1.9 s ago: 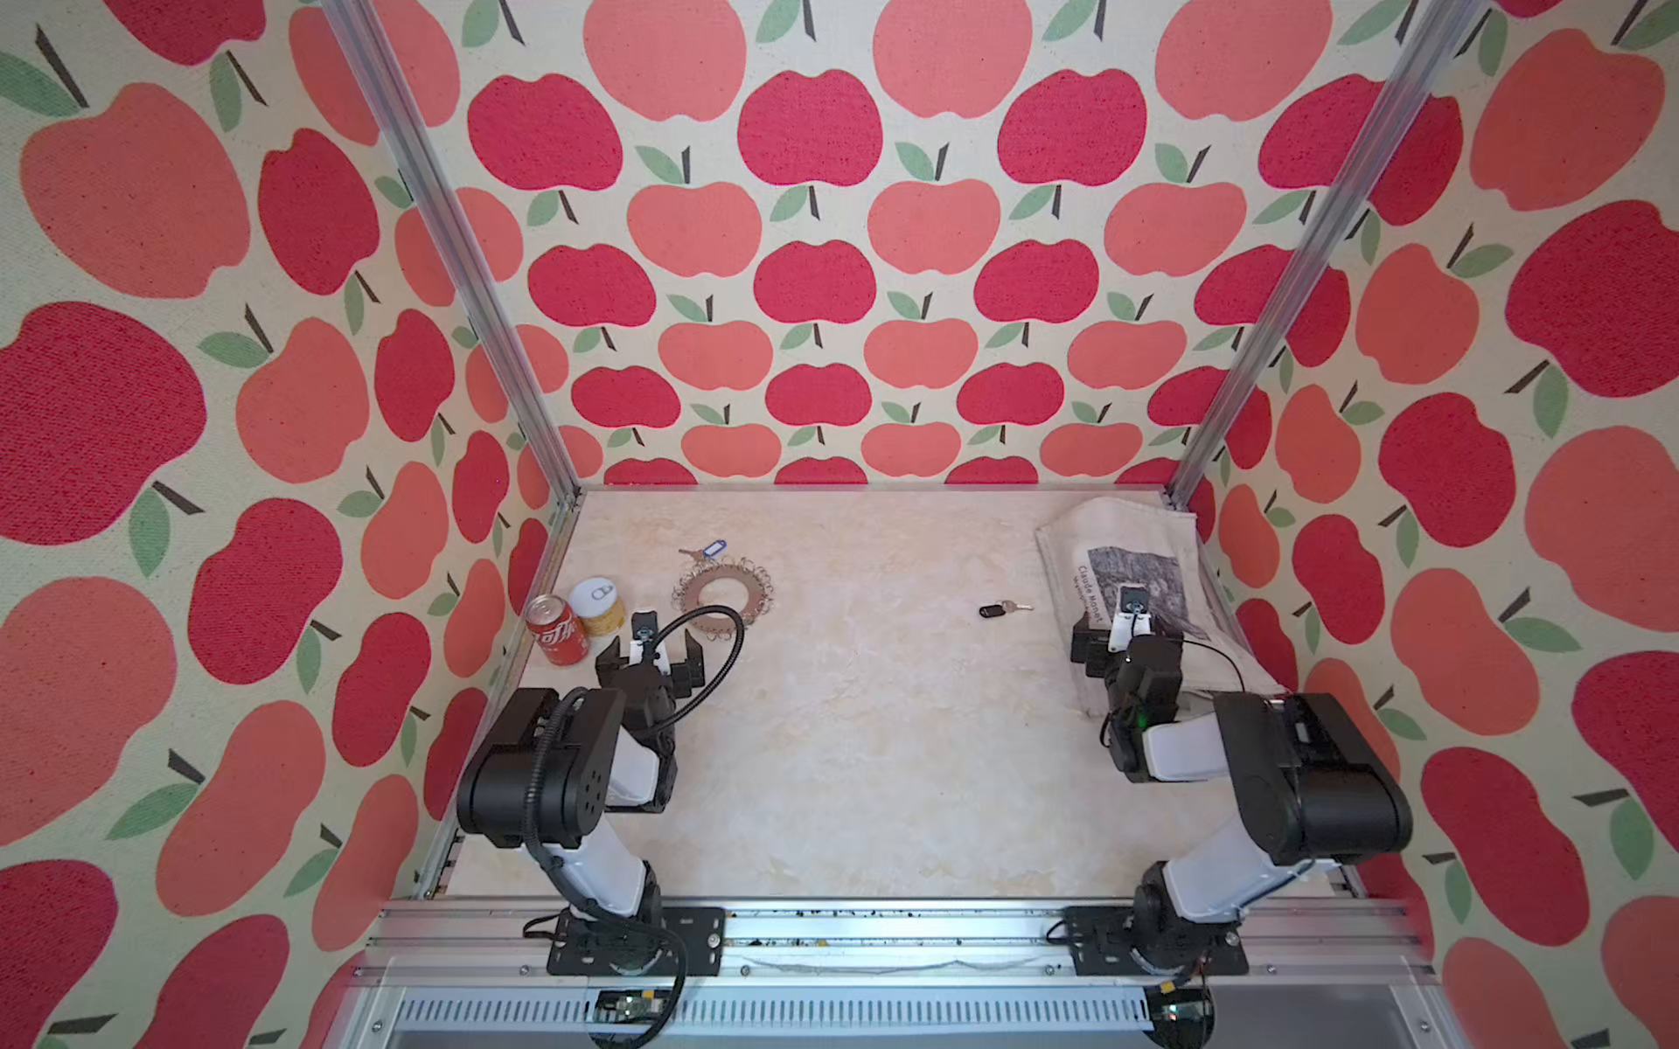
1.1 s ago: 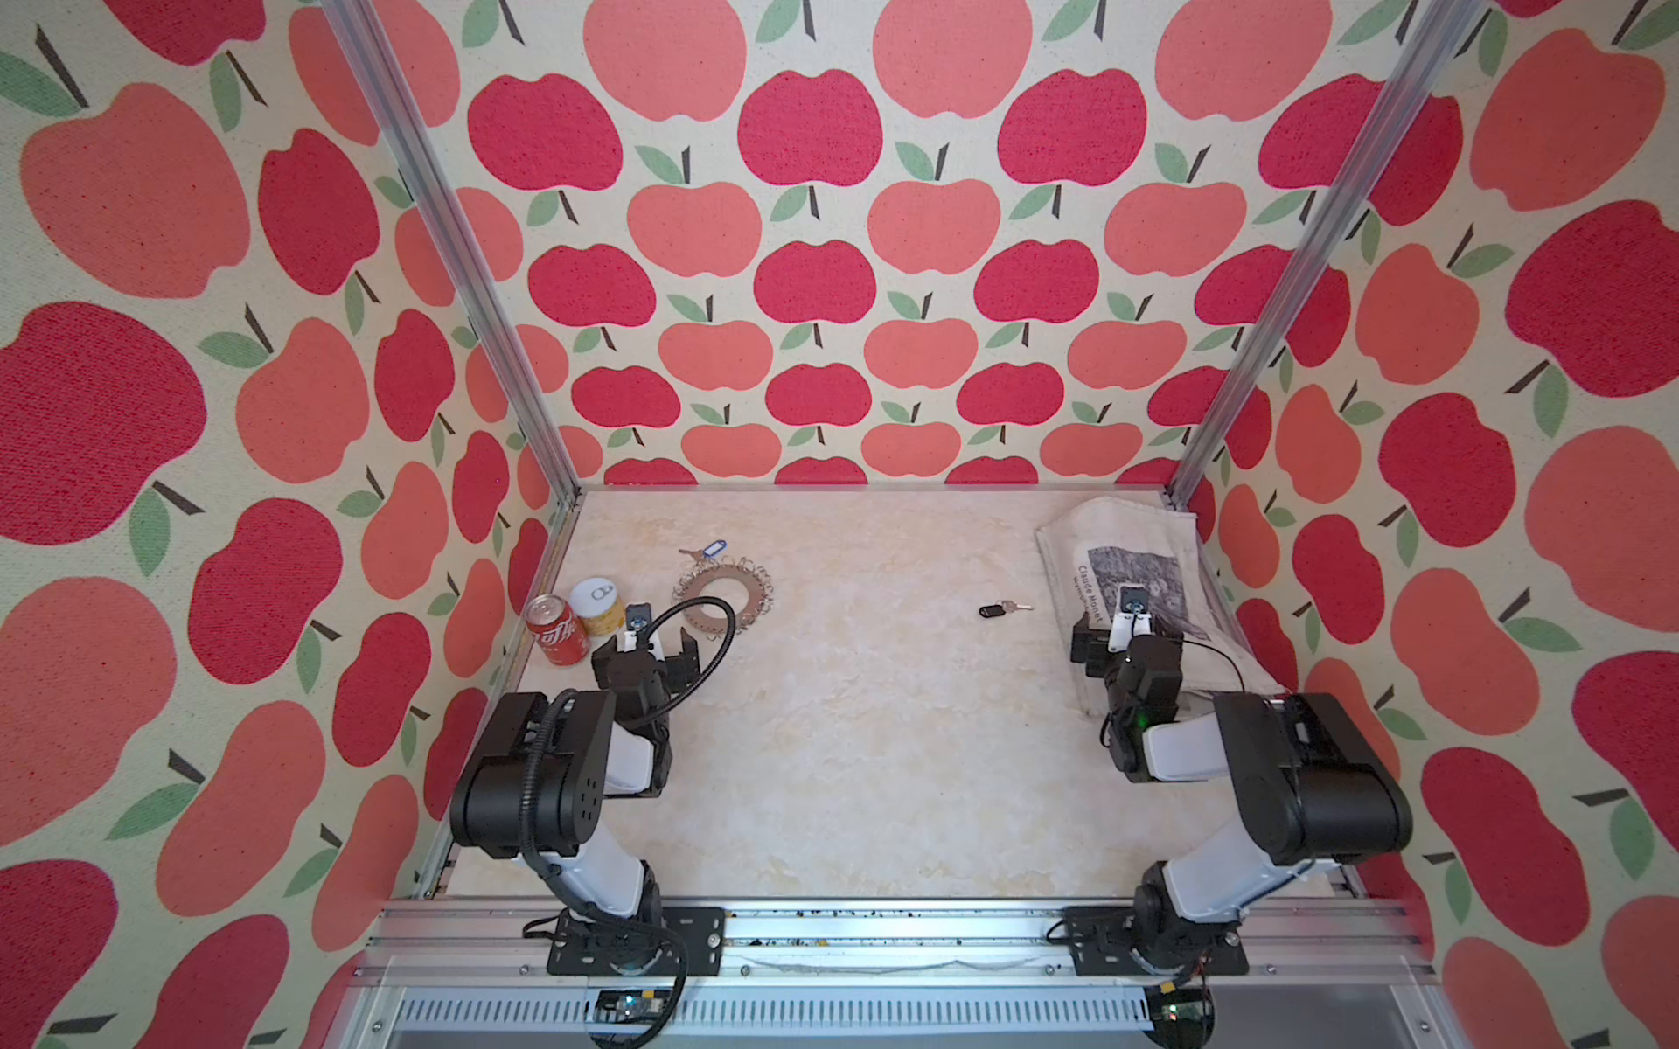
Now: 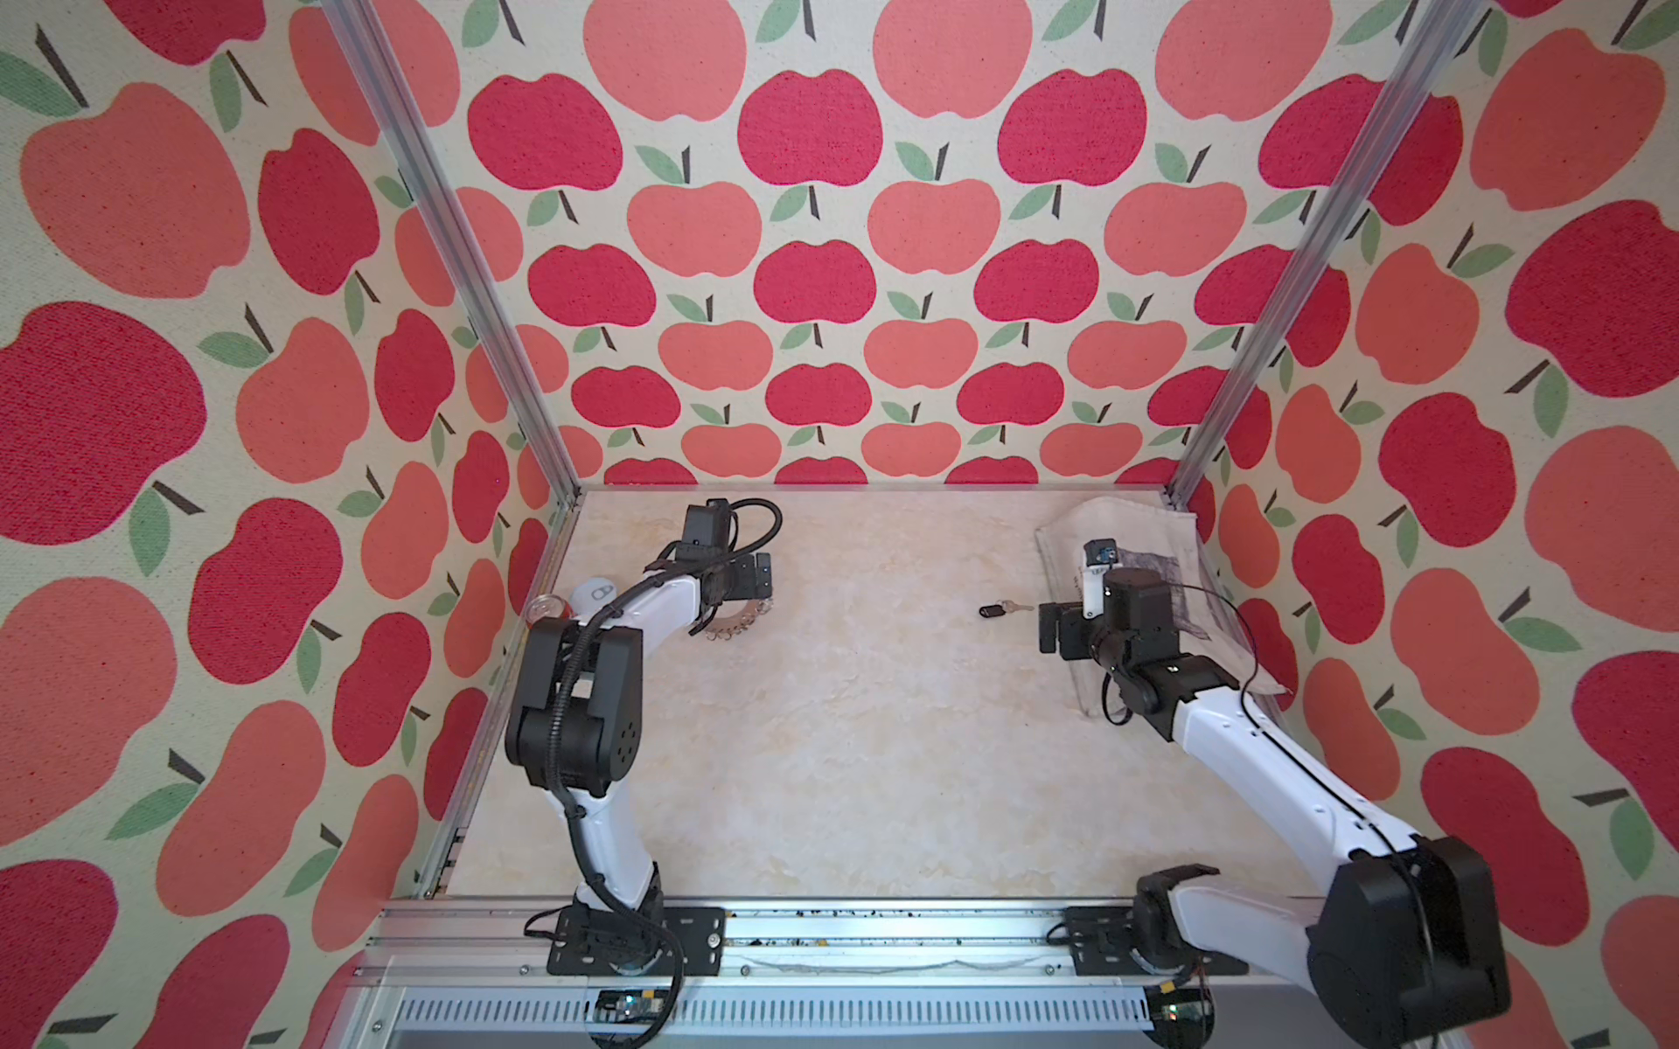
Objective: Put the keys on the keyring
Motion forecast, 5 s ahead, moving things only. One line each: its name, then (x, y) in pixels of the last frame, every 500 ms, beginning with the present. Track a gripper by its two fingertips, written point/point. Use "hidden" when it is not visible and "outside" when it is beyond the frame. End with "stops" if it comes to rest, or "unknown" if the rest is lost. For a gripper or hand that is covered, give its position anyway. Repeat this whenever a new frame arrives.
large metal keyring disc: (724, 598) (721, 598) (782, 661) (806, 708) (810, 747) (811, 754) (811, 753) (811, 753) (809, 753) (828, 708) (858, 640)
left gripper: (750, 582)/(769, 577) (771, 582)/(787, 574) (815, 663)/(830, 653) (838, 715)/(855, 700) (852, 753)/(870, 731) (858, 755)/(875, 737) (862, 749)/(876, 737) (863, 749)/(876, 739) (860, 747)/(869, 740) (863, 698)/(870, 697) (871, 627)/(876, 632)
right gripper: (1044, 611)/(1044, 648) (1031, 608)/(1034, 648) (1037, 616)/(1042, 658) (1032, 625)/(1039, 667) (1022, 633)/(1030, 677) (1022, 635)/(1029, 679) (1023, 635)/(1031, 679) (1023, 635)/(1031, 679) (1016, 635)/(1027, 683) (990, 616)/(1017, 670) (955, 587)/(1005, 648)

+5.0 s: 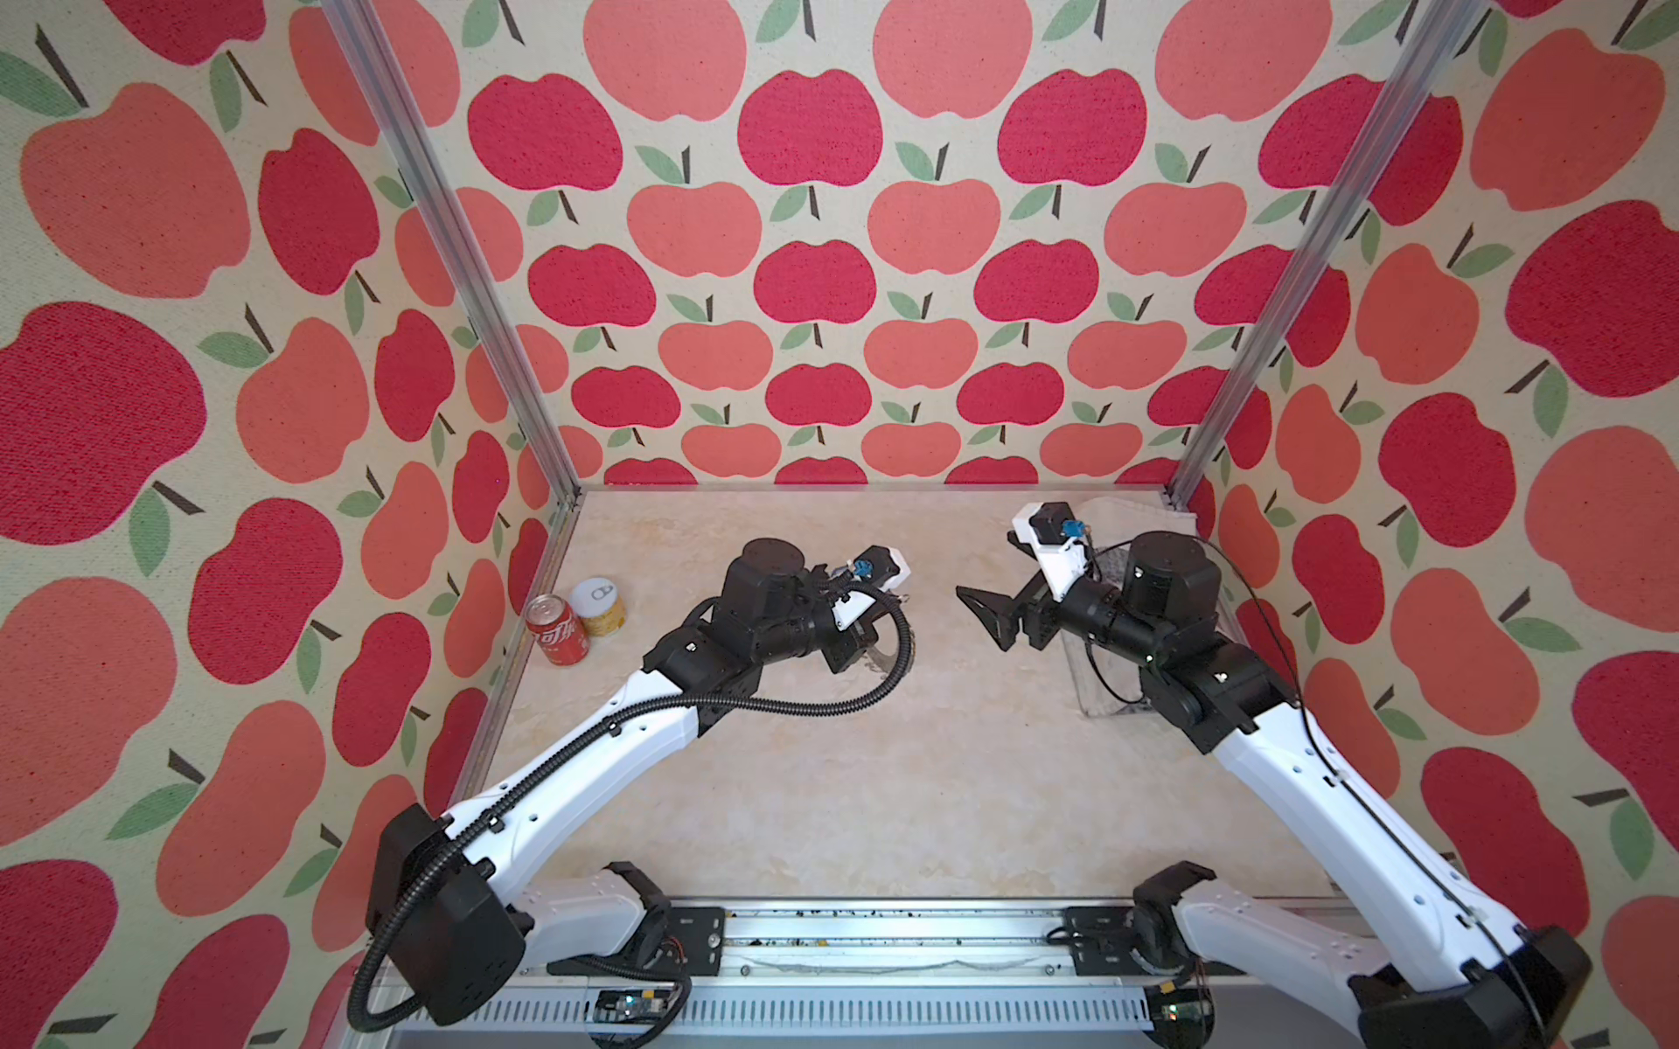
large metal keyring disc: (858, 640) (899, 648) (920, 684) (920, 672) (923, 673) (927, 681) (924, 692) (920, 704) stops
key with blue tag: hidden hidden (868, 671) hidden hidden hidden (939, 656) hidden hidden hidden hidden
left gripper: (871, 627)/(876, 632) (899, 620)/(901, 625) (912, 620)/(912, 625) (910, 619)/(910, 625) (919, 633)/(919, 638) (921, 636)/(921, 642) (915, 628)/(918, 654) (913, 624)/(918, 662) (917, 631)/(921, 662) (922, 641)/(922, 660) (924, 647)/(924, 657)
right gripper: (955, 587)/(1005, 648) (971, 591)/(978, 654) (975, 601)/(963, 658) (951, 610)/(949, 651) (931, 618)/(929, 644) (927, 628)/(926, 641) (929, 634)/(929, 640) (929, 644)/(929, 649) stops

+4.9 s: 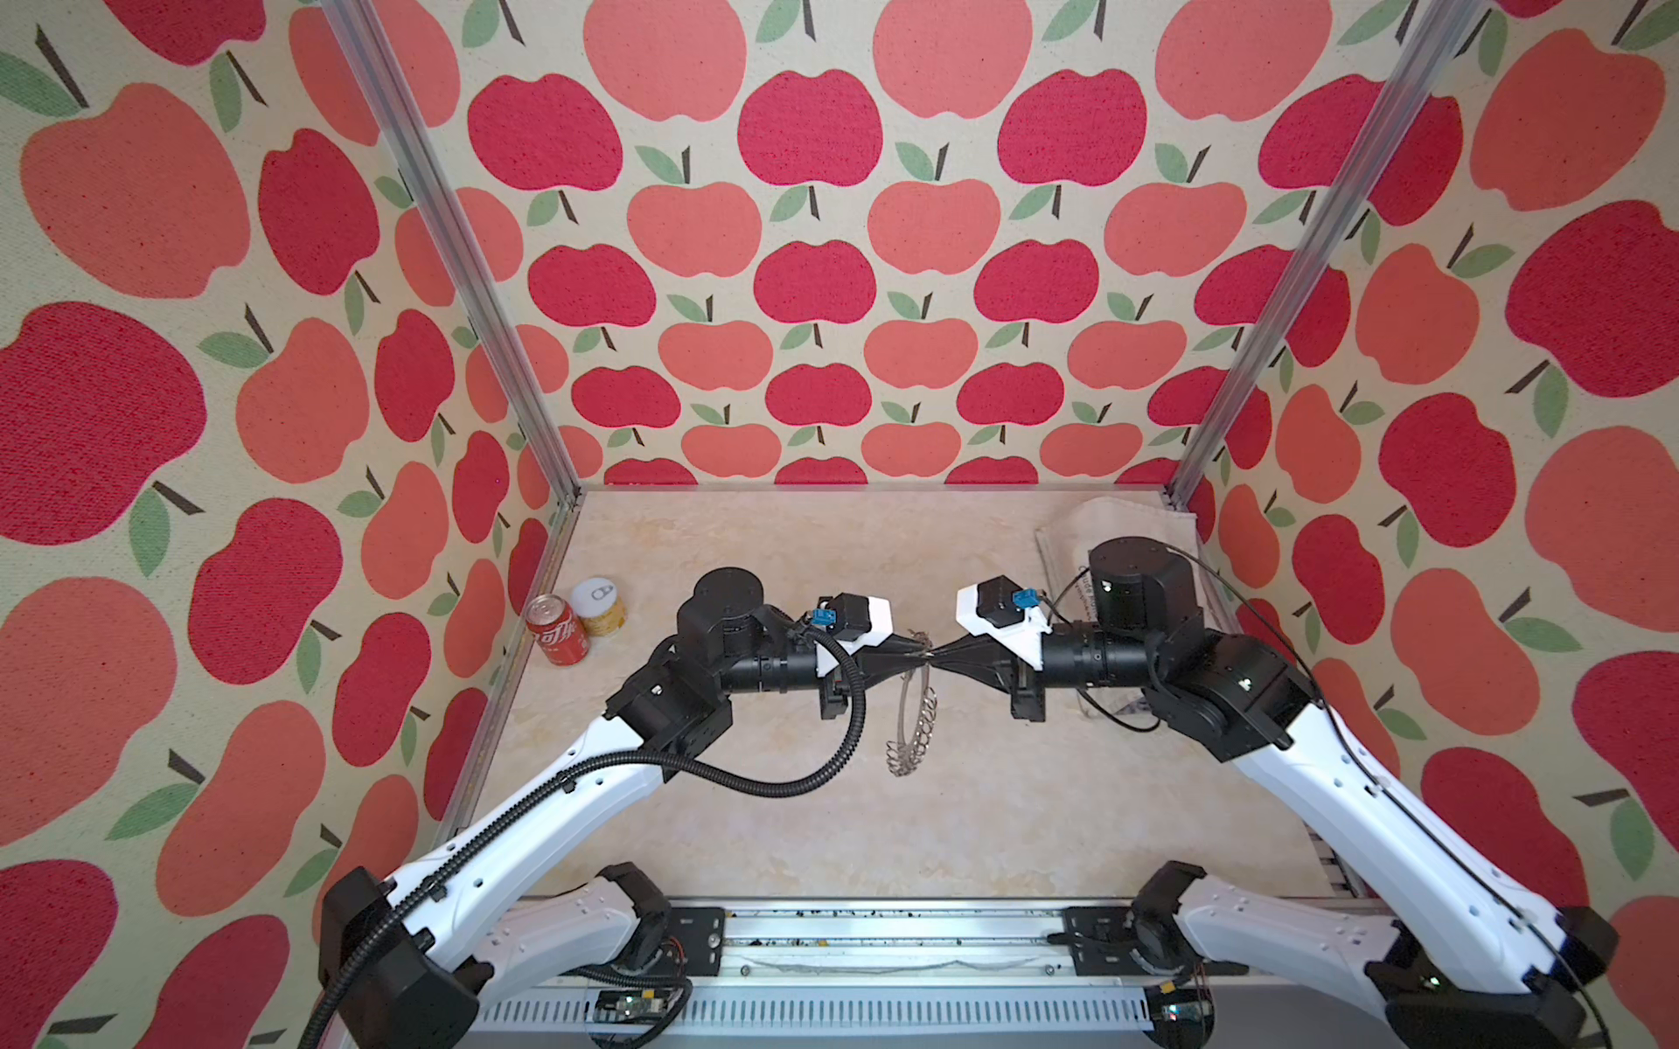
key with blue tag: hidden hidden (924, 643) (908, 639) (892, 622) hidden hidden hidden hidden hidden hidden

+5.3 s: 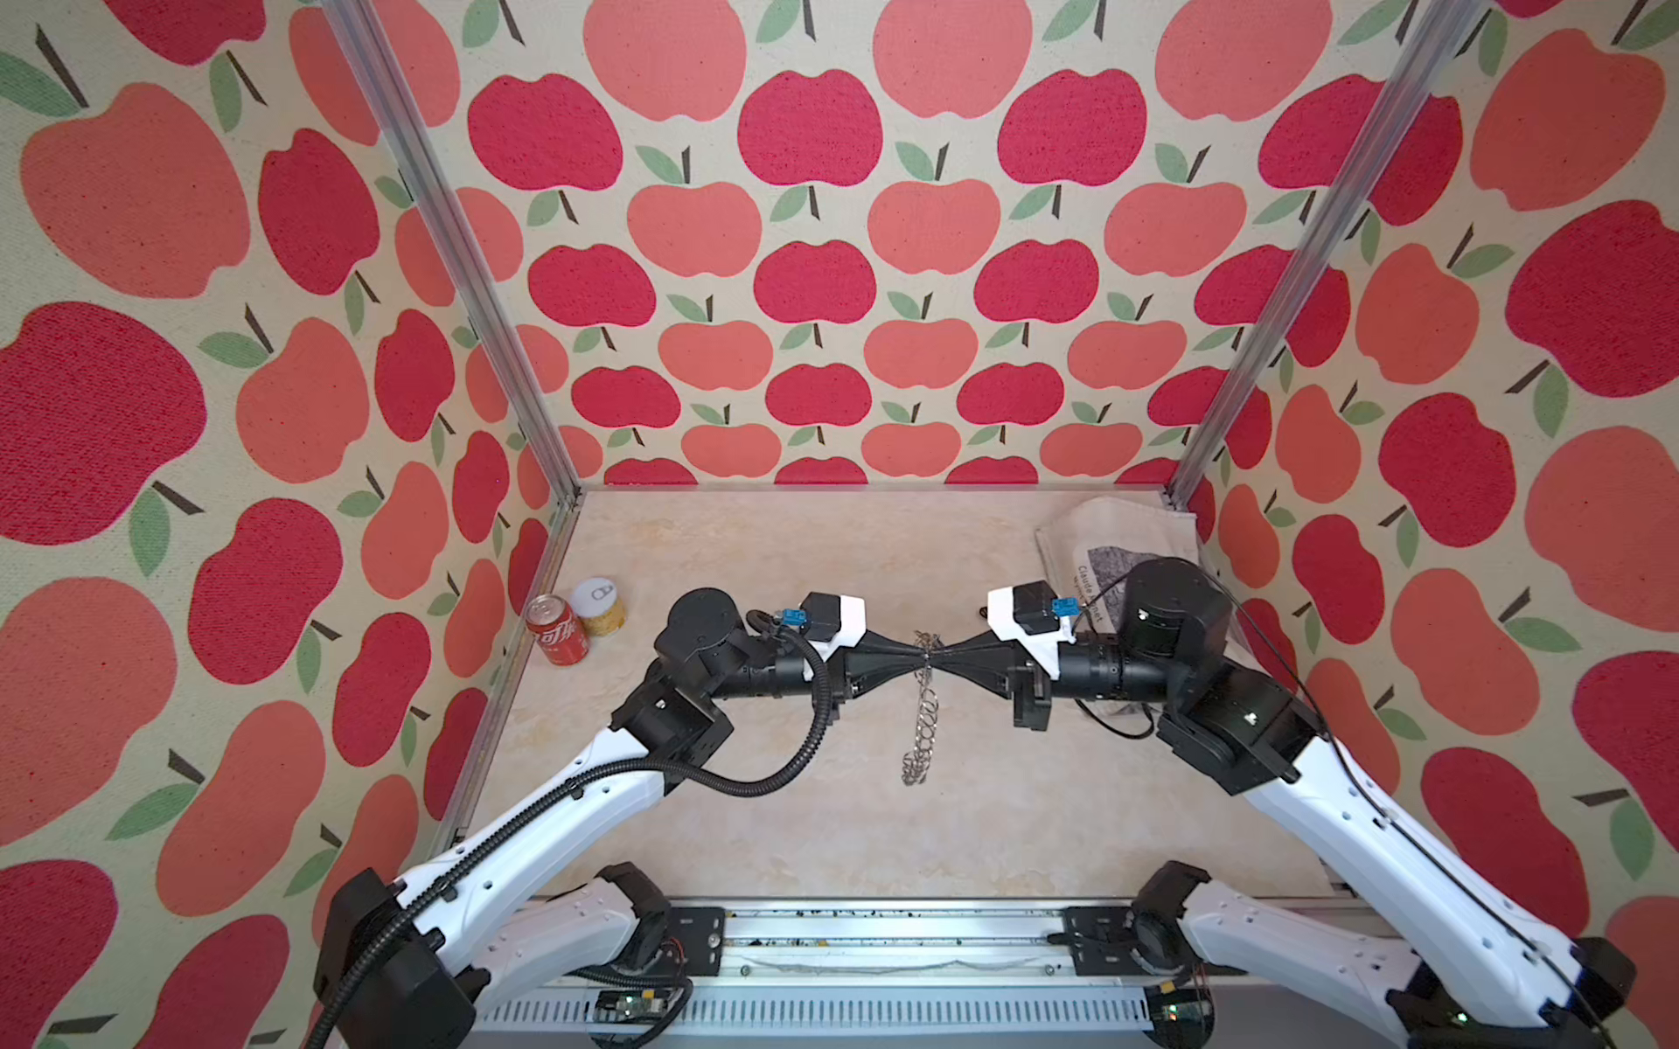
large metal keyring disc: (923, 708) (923, 713) (910, 697) (888, 707) (883, 708) (877, 693) (872, 696) (861, 697) (849, 695) stops
key with black tag: (1005, 608) (1005, 608) (1005, 608) hidden hidden (997, 608) hidden hidden (963, 643) (979, 660) (974, 720)
left gripper: (926, 653)/(926, 658) (926, 653)/(926, 658) (910, 645)/(910, 650) (885, 646)/(885, 651) (876, 656)/(876, 662) (872, 647)/(872, 652) (863, 647)/(863, 652) (851, 649)/(851, 654) (839, 650)/(839, 655) stops
right gripper: (929, 653)/(929, 658) (929, 653)/(929, 658) (971, 589)/(948, 652) (1001, 575)/(964, 608) (992, 580)/(979, 606) (979, 582)/(979, 608) (959, 607)/(960, 629) (952, 617)/(958, 635) (949, 622)/(961, 635) (966, 647)/(981, 654) (968, 701)/(983, 712)

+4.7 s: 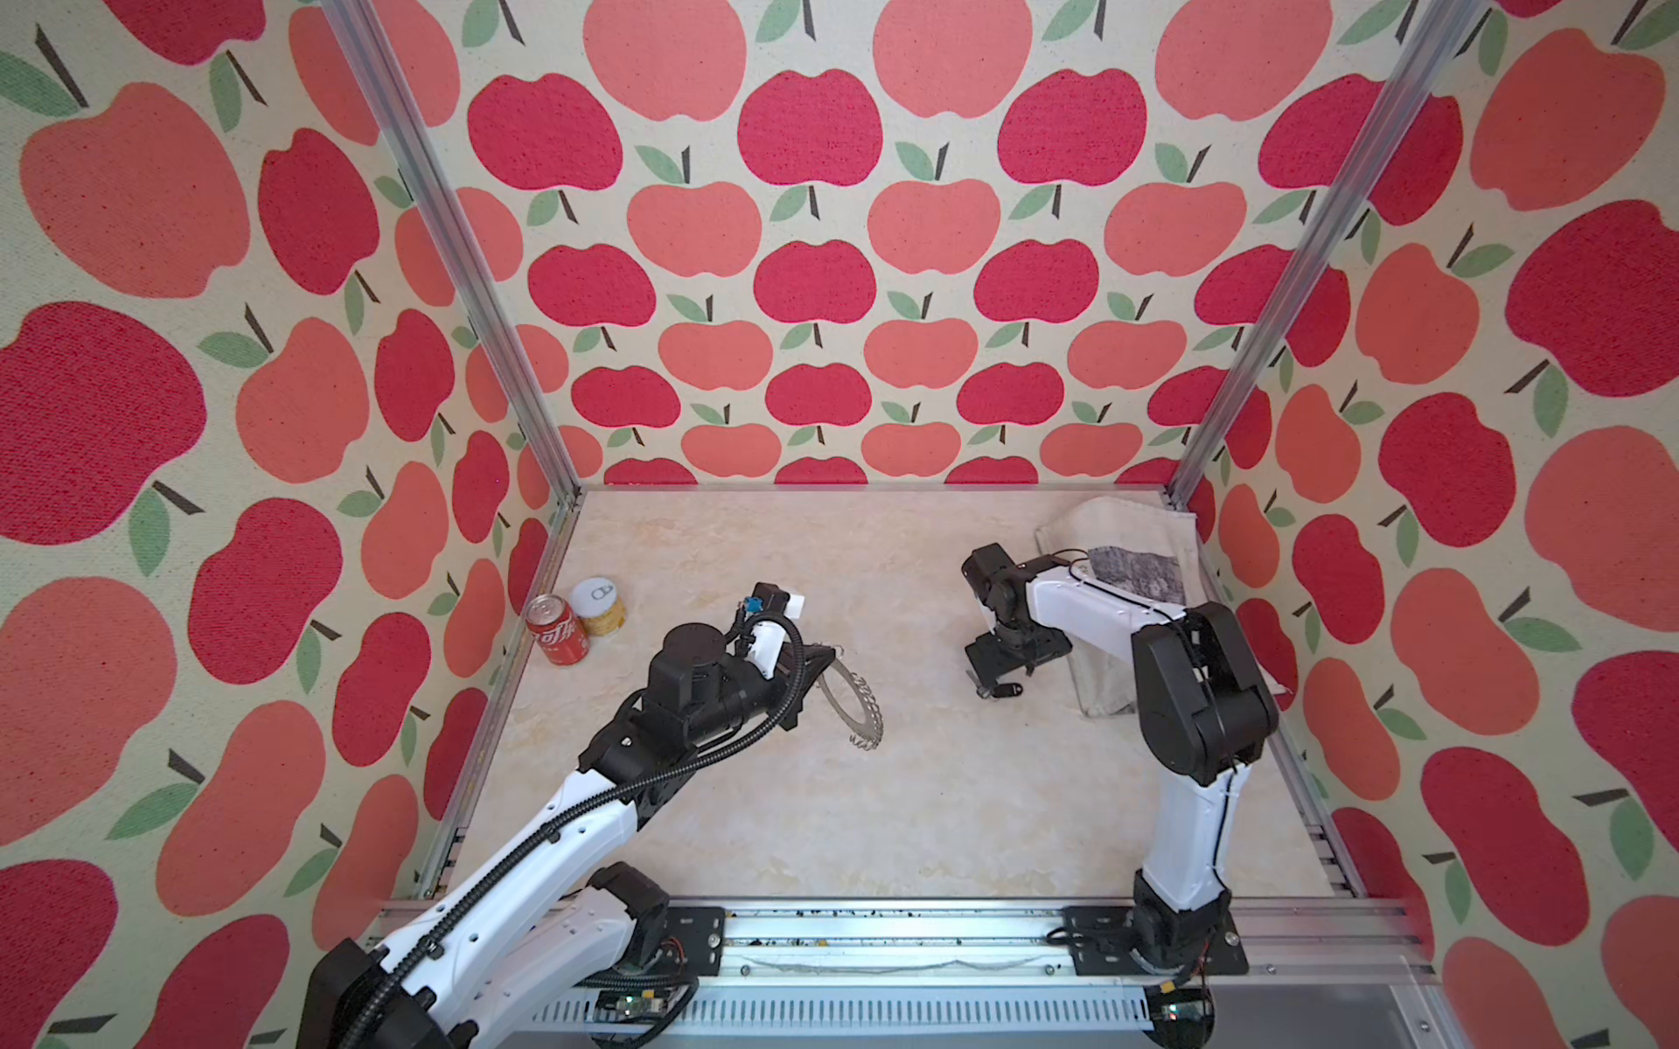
large metal keyring disc: (847, 700) (850, 703) (844, 708) (838, 713) (832, 719) stops
key with black tag: (1000, 690) (958, 740) hidden hidden hidden hidden hidden hidden (942, 740) (957, 742) hidden
left gripper: (834, 650)/(834, 656) (839, 656)/(839, 661) (832, 659)/(832, 664) (826, 663)/(826, 668) (819, 666)/(819, 671) stops
right gripper: (979, 682)/(997, 682) (960, 713)/(973, 732) (952, 731)/(968, 749) (944, 748)/(963, 767) (937, 766)/(958, 784) (927, 777)/(951, 794) (928, 777)/(951, 793) (938, 761)/(960, 777) (953, 735)/(972, 753) (961, 734)/(980, 756) (954, 734)/(958, 758)

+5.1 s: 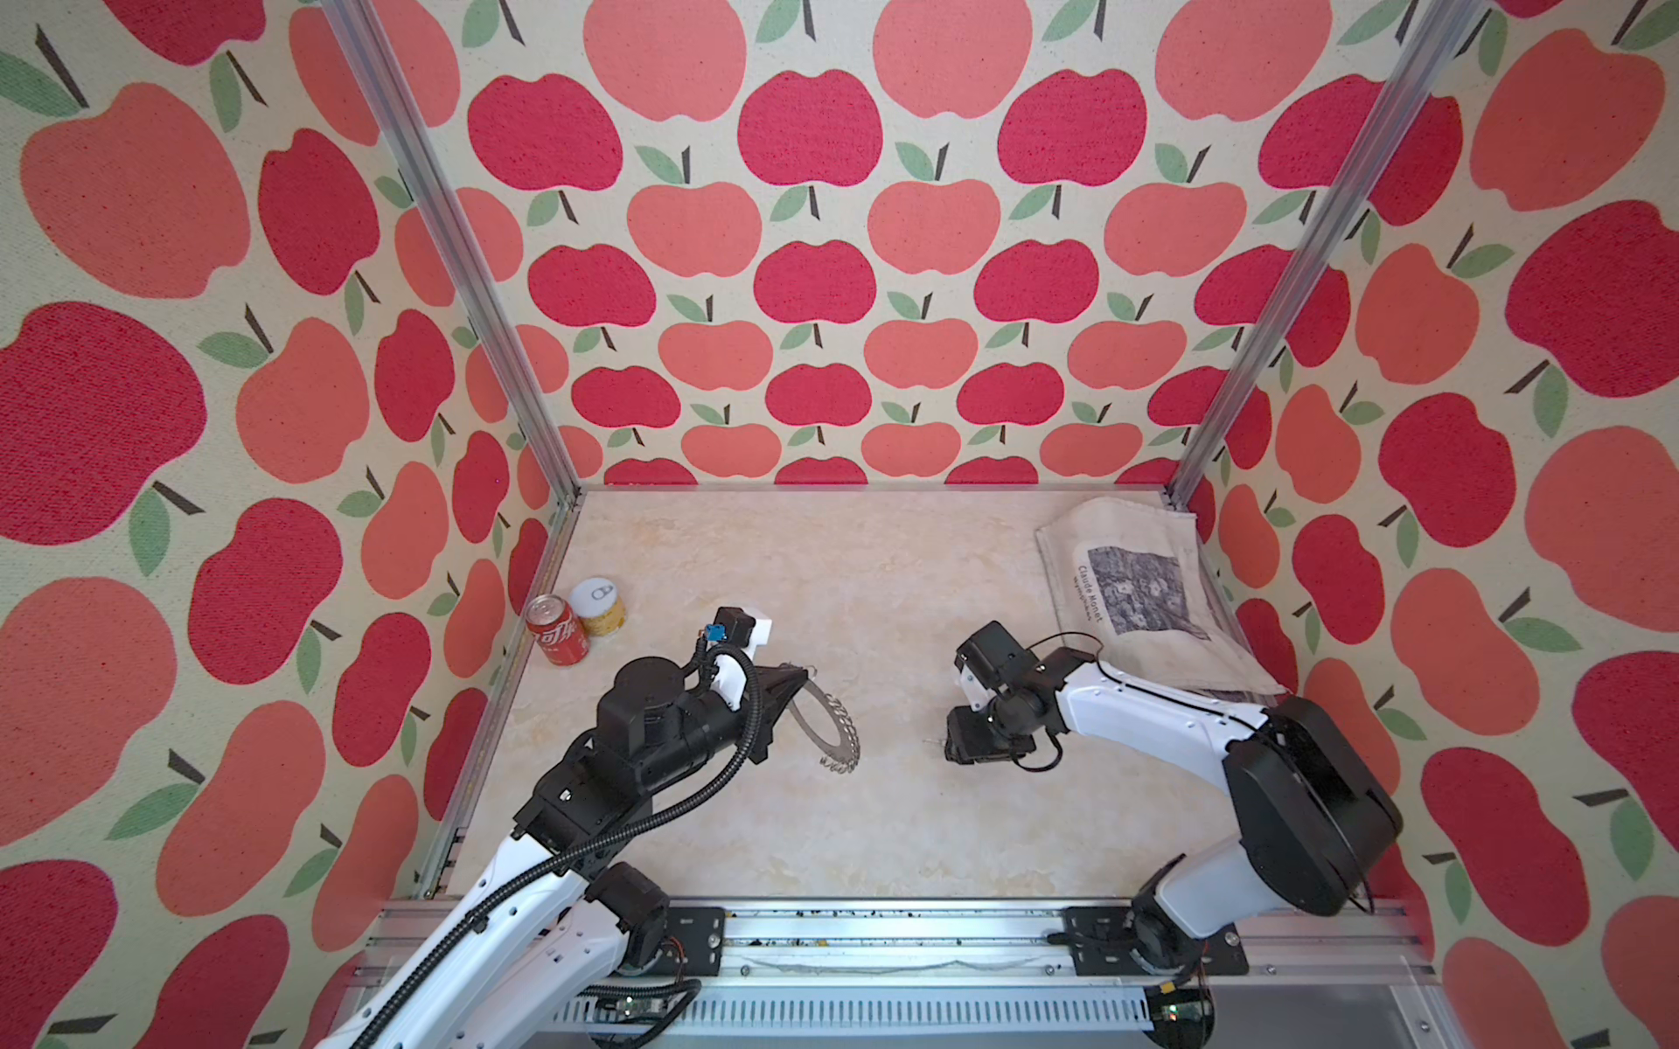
large metal keyring disc: (824, 721) (824, 721) (824, 721) (824, 721) (820, 723) (826, 722) (854, 704) (884, 713) (888, 717) stops
key with black tag: hidden (963, 745) (963, 745) (963, 745) (959, 725) (942, 701) (930, 687) (935, 682) (933, 691) (928, 697) (922, 682)
left gripper: (808, 671)/(808, 677) (808, 671)/(808, 677) (808, 671)/(808, 677) (808, 671)/(808, 677) (806, 673)/(806, 678) (812, 672)/(812, 677) (841, 657)/(841, 662) (879, 657)/(879, 662) (889, 661)/(889, 666) stops
right gripper: (952, 734)/(952, 758) (963, 740)/(965, 758) (958, 745)/(963, 755) (955, 745)/(960, 753) (955, 723)/(959, 731) (939, 691)/(942, 698) (933, 684)/(934, 689) (942, 668)/(942, 673) stops

